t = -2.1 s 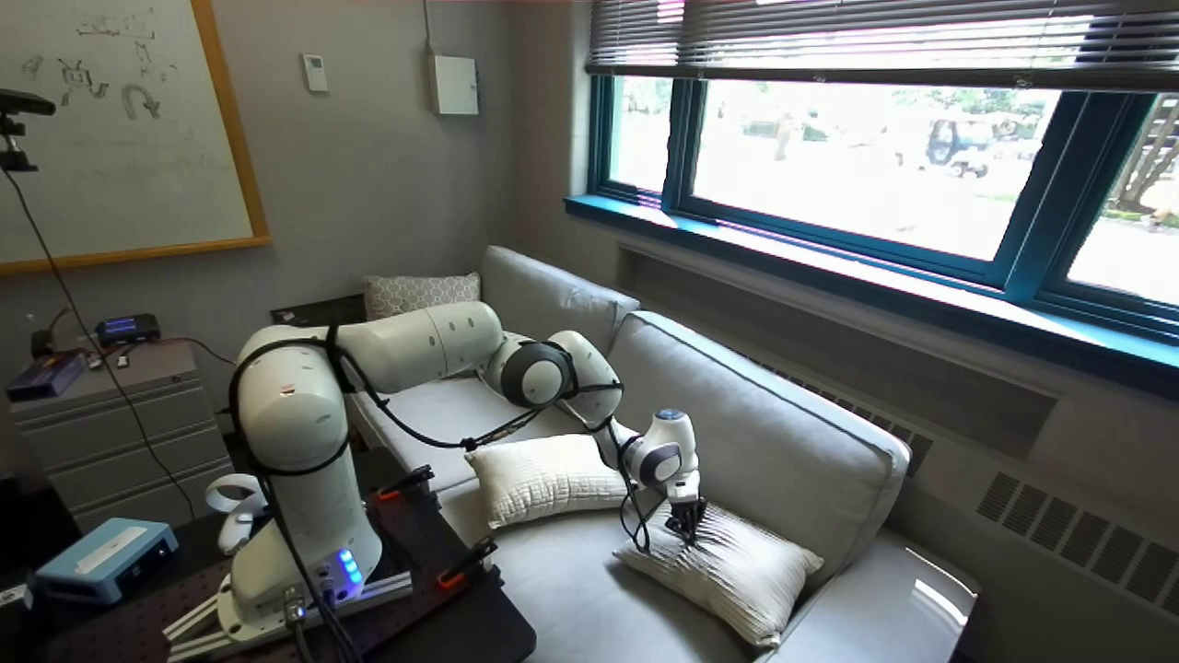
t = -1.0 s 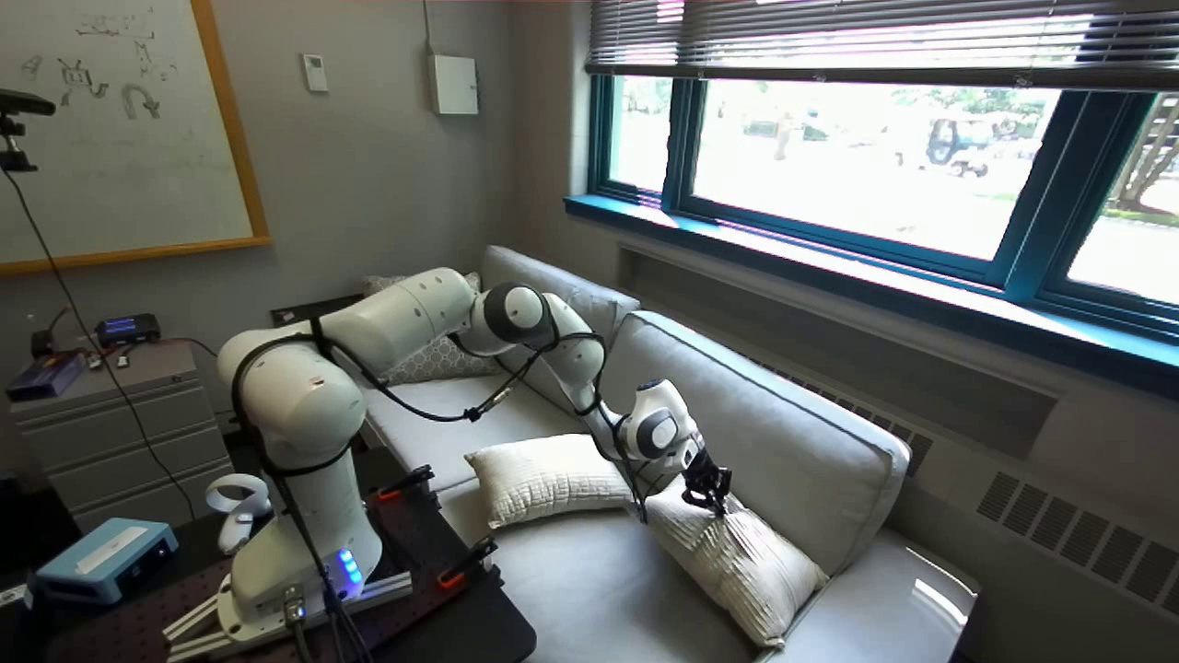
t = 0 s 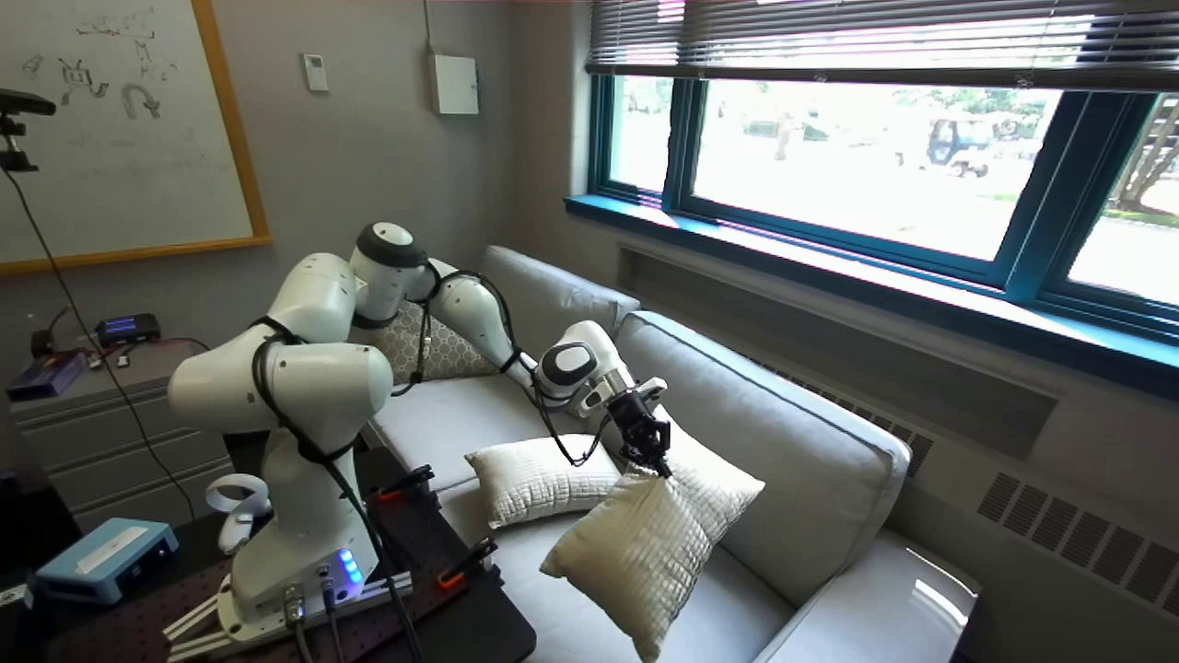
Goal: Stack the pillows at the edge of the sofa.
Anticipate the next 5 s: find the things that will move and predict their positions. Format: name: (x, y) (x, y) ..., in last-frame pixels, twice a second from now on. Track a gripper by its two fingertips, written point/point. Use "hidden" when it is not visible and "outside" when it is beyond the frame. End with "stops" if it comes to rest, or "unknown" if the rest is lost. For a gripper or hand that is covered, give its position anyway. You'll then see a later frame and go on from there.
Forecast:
large white textured pillow: (654, 525) (647, 542) (702, 545) (733, 553) (738, 576) (736, 606) (735, 612) (734, 618) (720, 624) (700, 630) (700, 631)
gripper: (668, 474)/(669, 473) (666, 480)/(667, 479) (728, 474)/(730, 473) (759, 476)/(760, 475) (765, 511)/(766, 511) (756, 559)/(757, 558) (762, 578)/(763, 577) (758, 576)/(759, 575) (750, 581)/(752, 580) (741, 578)/(762, 573) (722, 561)/(765, 550)

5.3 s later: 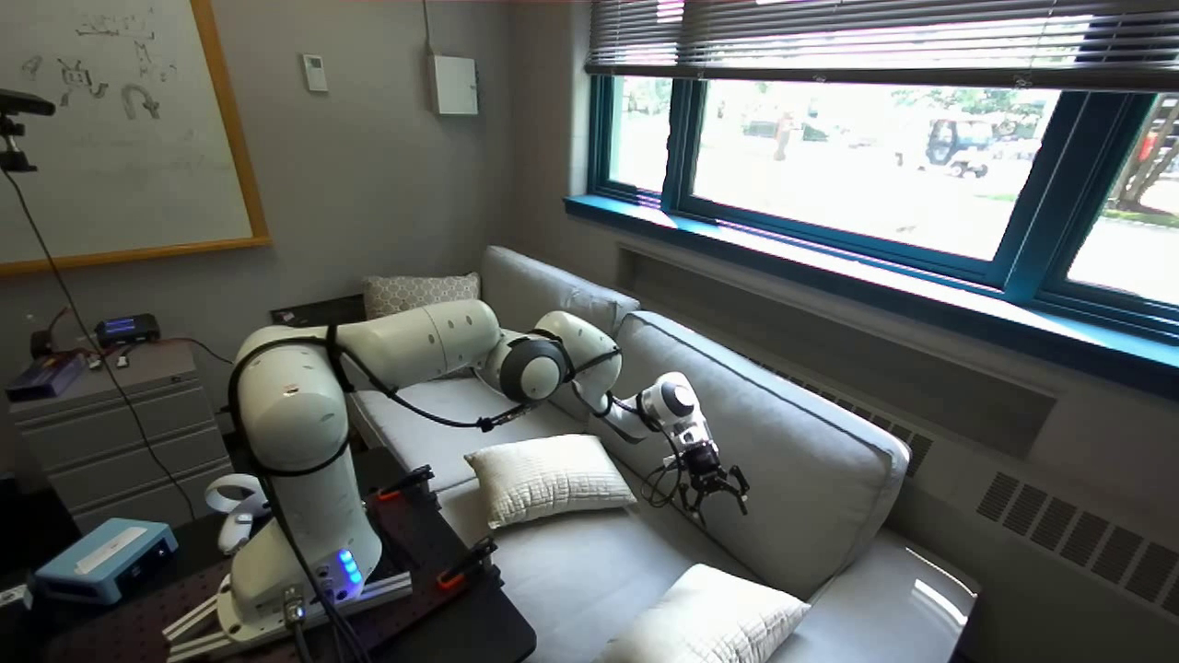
gripper: (710, 528)/(748, 515) (685, 476)/(713, 458) (654, 465)/(672, 441) (638, 471)/(653, 445) (636, 473)/(651, 447) (616, 454)/(624, 428) (569, 436)/(570, 412) (548, 441)/(543, 422) (549, 450)/(540, 436) (561, 458)/(551, 452) (569, 434)/(561, 425)

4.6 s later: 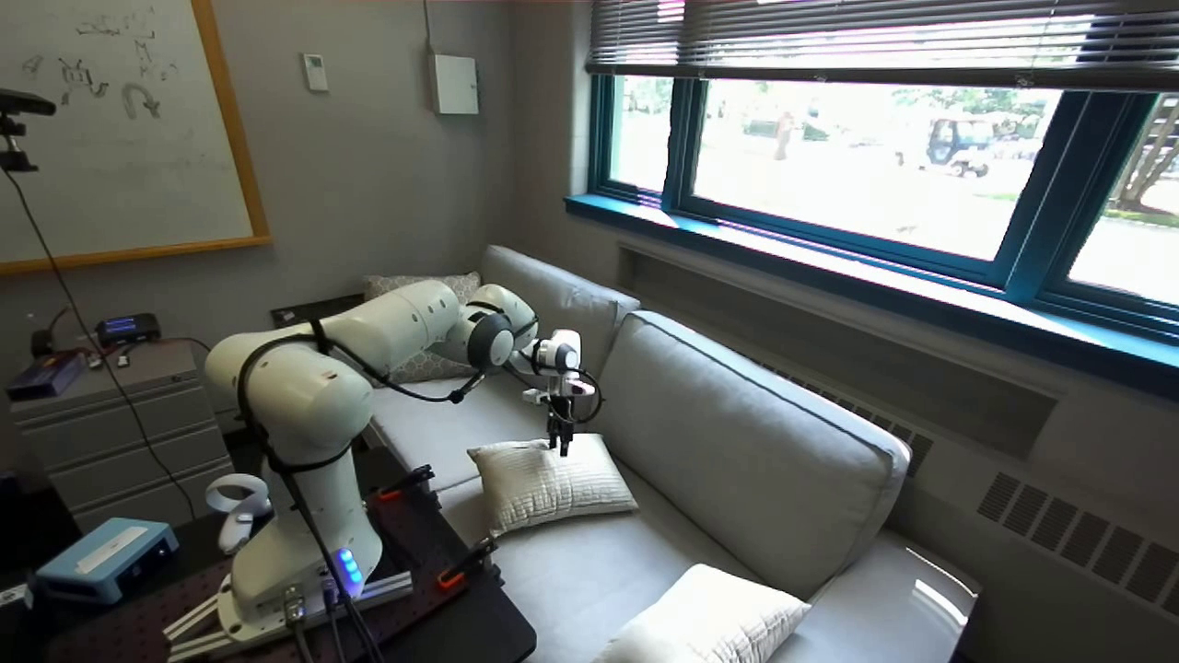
white textured pillow: (551, 481) (549, 477) (549, 477) (549, 477) (549, 477) (547, 480) (550, 481) (556, 474) (562, 466) (568, 459) (578, 464)
gripper: (565, 454)/(554, 448) (569, 431)/(561, 421) (567, 427)/(560, 416) (574, 426)/(566, 414) (555, 436)/(545, 424) (540, 455)/(528, 445) (540, 464)/(532, 458) (544, 461)/(542, 460) (558, 436)/(558, 435) (564, 419)/(565, 418) (567, 423)/(568, 422)

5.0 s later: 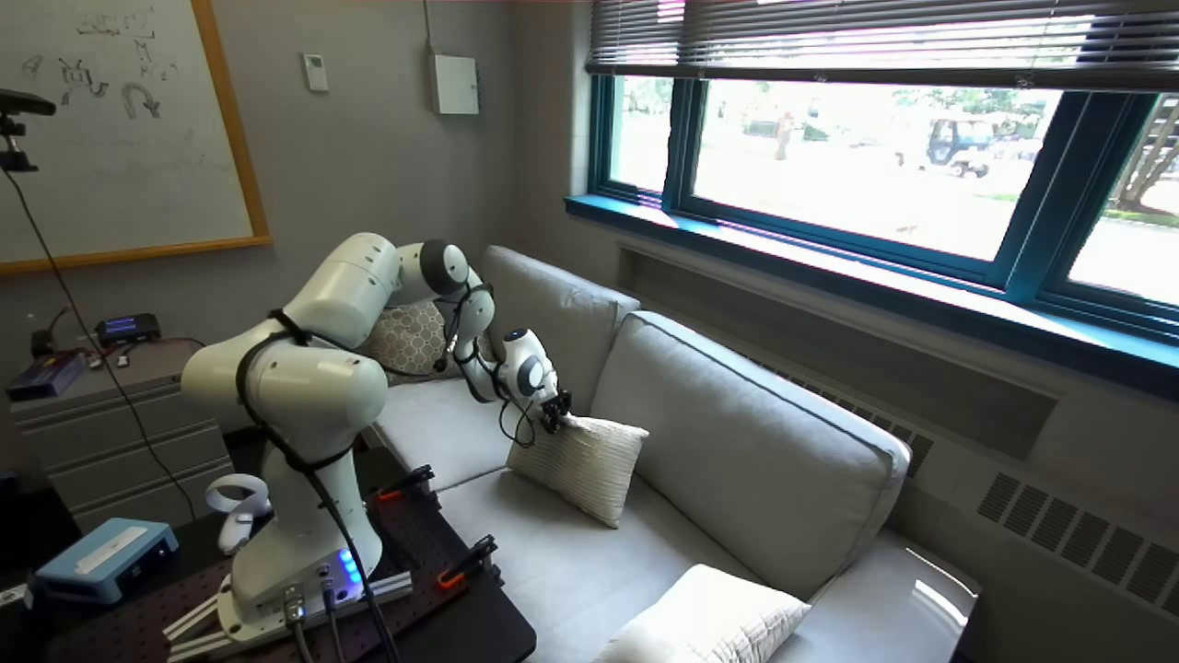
white textured pillow: (578, 464) (563, 478) (567, 496) (575, 512) (600, 521) (627, 524) (643, 533) (652, 541) (660, 551) (655, 560) (657, 566)
gripper: (567, 423)/(568, 422) (567, 432)/(569, 430) (561, 452)/(563, 450) (577, 480)/(580, 479) (619, 482)/(621, 481) (654, 485)/(656, 485) (667, 500)/(669, 500) (671, 513)/(673, 514) (685, 526)/(687, 526) (674, 541)/(677, 541) (678, 545)/(681, 546)

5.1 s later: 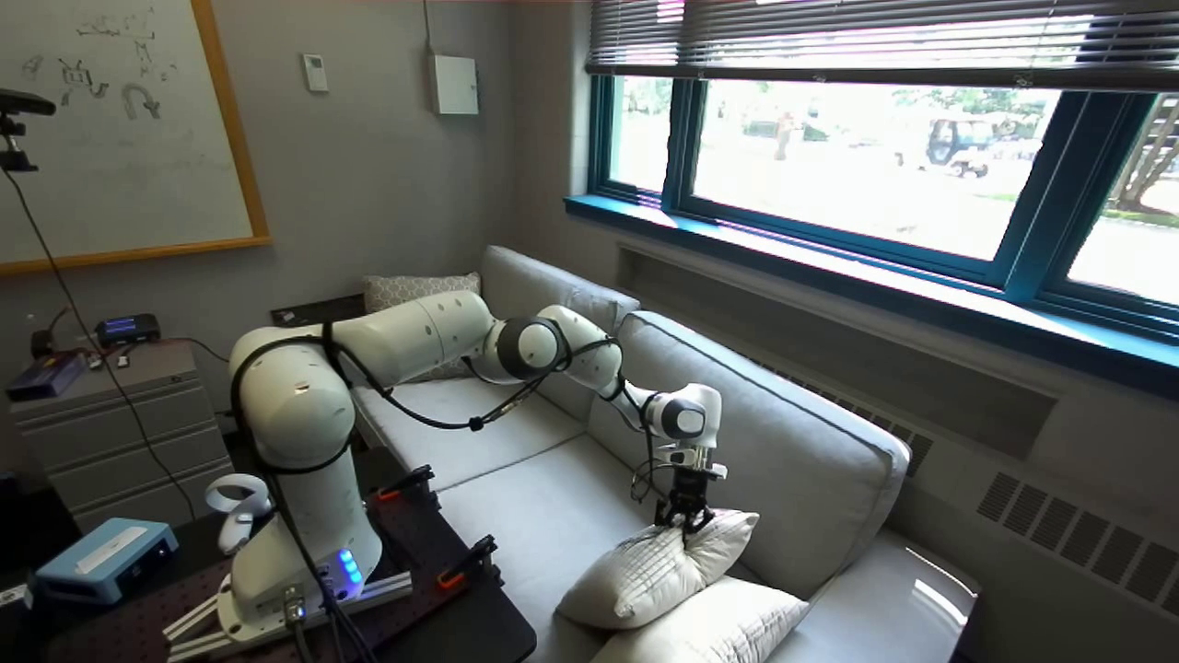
gripper: (681, 548)/(683, 549) (685, 557)/(697, 560) (682, 555)/(717, 565) (701, 528)/(741, 533) (713, 506)/(754, 504) (676, 463)/(712, 451) (633, 432)/(661, 410) (619, 425)/(639, 401) (598, 465)/(617, 441) (613, 526)/(636, 507) (628, 552)/(652, 534)

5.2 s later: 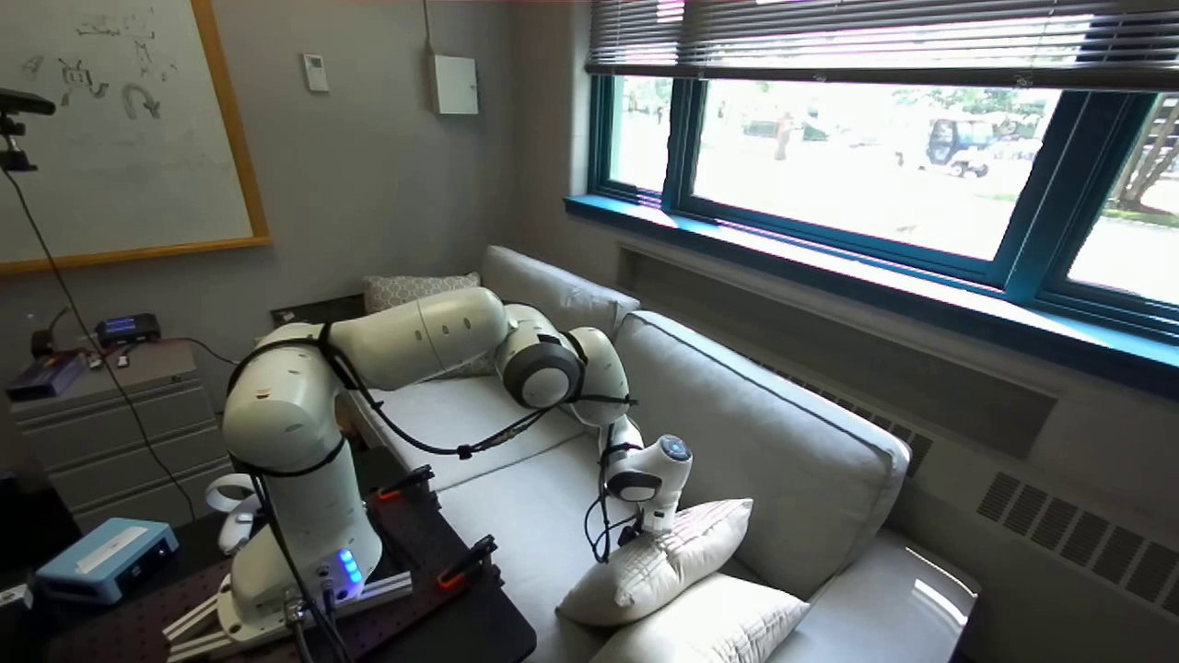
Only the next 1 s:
gripper: (627, 554)/(652, 537) (634, 544)/(657, 524) (655, 513)/(673, 486)

